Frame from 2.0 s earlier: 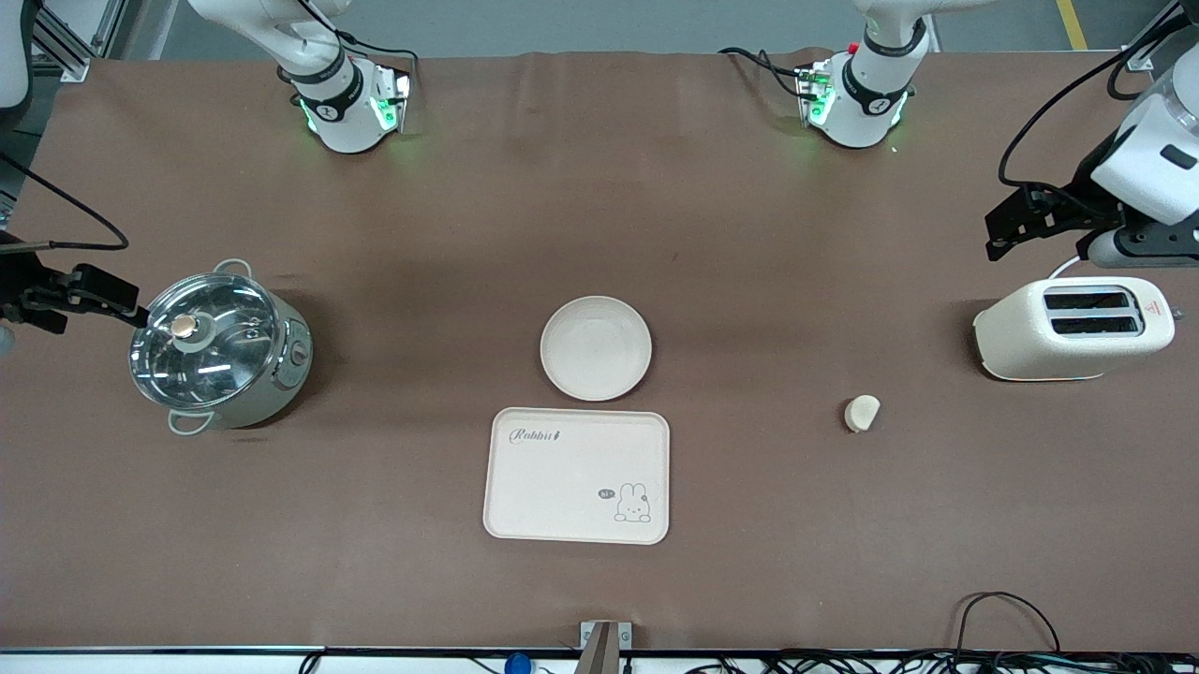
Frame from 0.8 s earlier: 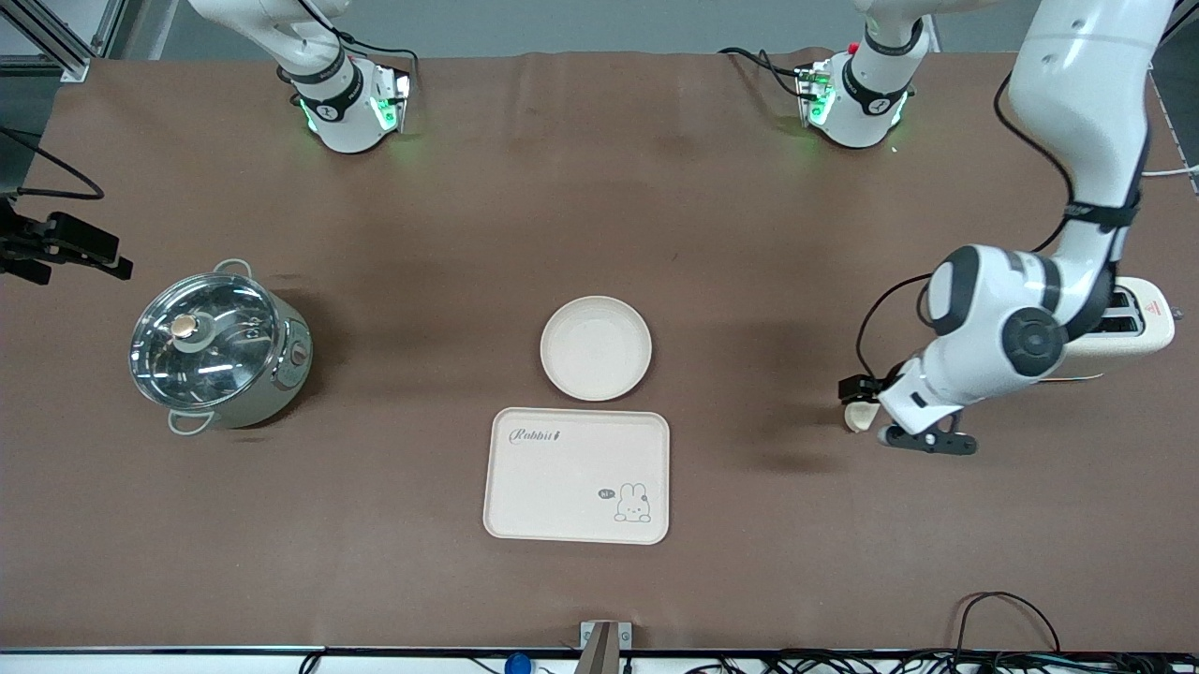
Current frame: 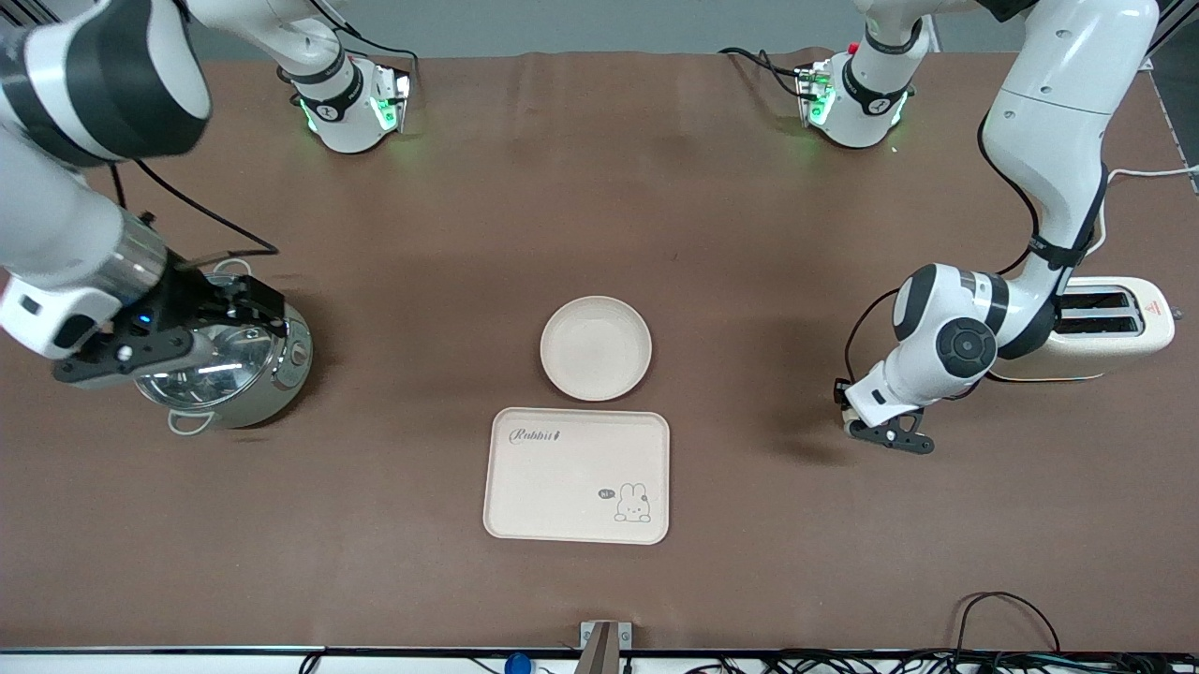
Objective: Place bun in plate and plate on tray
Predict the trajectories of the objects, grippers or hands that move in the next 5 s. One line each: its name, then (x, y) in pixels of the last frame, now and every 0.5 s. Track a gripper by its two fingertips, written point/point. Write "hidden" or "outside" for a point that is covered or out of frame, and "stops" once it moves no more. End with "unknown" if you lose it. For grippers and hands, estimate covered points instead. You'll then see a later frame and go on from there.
small cream bun: (862, 412) hidden hidden hidden (562, 356) stops
robot's left gripper: (844, 406)/(867, 411) (777, 389)/(782, 390) (612, 325)/(616, 324) (566, 335)/(595, 330) (572, 350)/(620, 340) (676, 371)/(732, 364) (855, 399)/(920, 399) (939, 369)/(1013, 365) (981, 289)/(1060, 280) (1008, 254)/(1089, 247) (1015, 257)/(1097, 249)
robot's right gripper: (212, 349)/(283, 332) (298, 373)/(360, 354) (348, 375)/(409, 359) (389, 376)/(449, 360) (412, 375)/(470, 358) (448, 378)/(504, 364) (509, 365)/(551, 352) (516, 368)/(544, 358) (522, 365)/(548, 356) stops

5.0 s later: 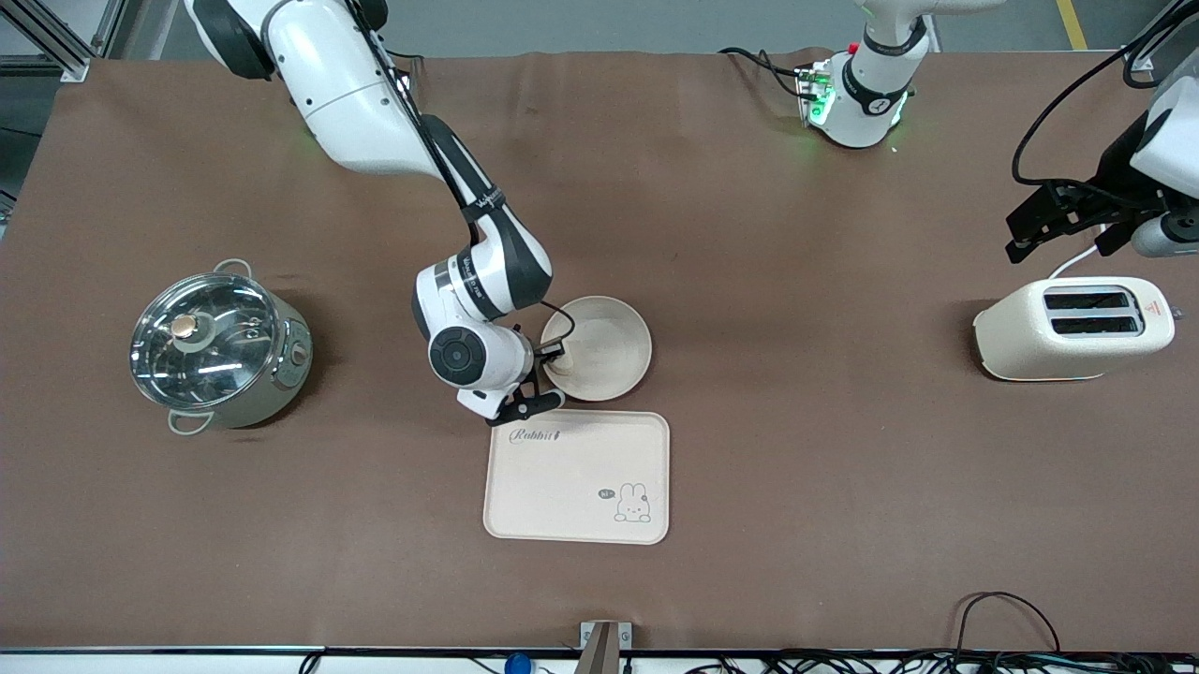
small cream bun: (562, 356) (559, 359) (558, 361) (557, 363) (557, 363) (558, 363) (564, 369) (566, 359) (555, 389) (543, 426) (536, 458)
round cream plate: (596, 348) (593, 347) (592, 346) (590, 348) (593, 349) (594, 350) (599, 355) (603, 348) (594, 384) (583, 425) (575, 462)
robot's right gripper: (528, 362)/(549, 355) (536, 364)/(549, 360) (536, 365)/(548, 361) (534, 366)/(545, 362) (541, 363)/(543, 363) (541, 364)/(544, 363) (545, 365)/(547, 365) (546, 355)/(549, 355) (551, 359)/(553, 358) (517, 415)/(519, 415) (516, 456)/(518, 456)

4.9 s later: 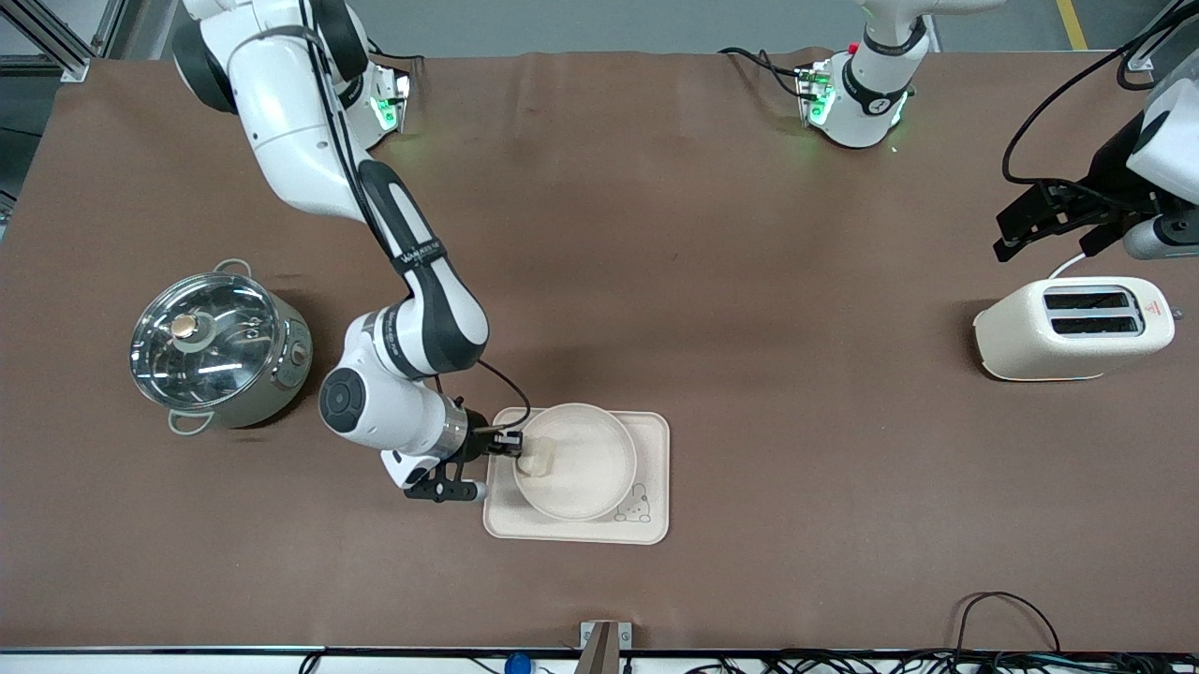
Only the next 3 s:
robot's right gripper: (515, 452)/(518, 452) (517, 459)/(519, 459) (499, 456)/(536, 456) (406, 436)/(465, 429) (256, 377)/(322, 367) (151, 259)/(224, 248) (63, 226)/(141, 214)

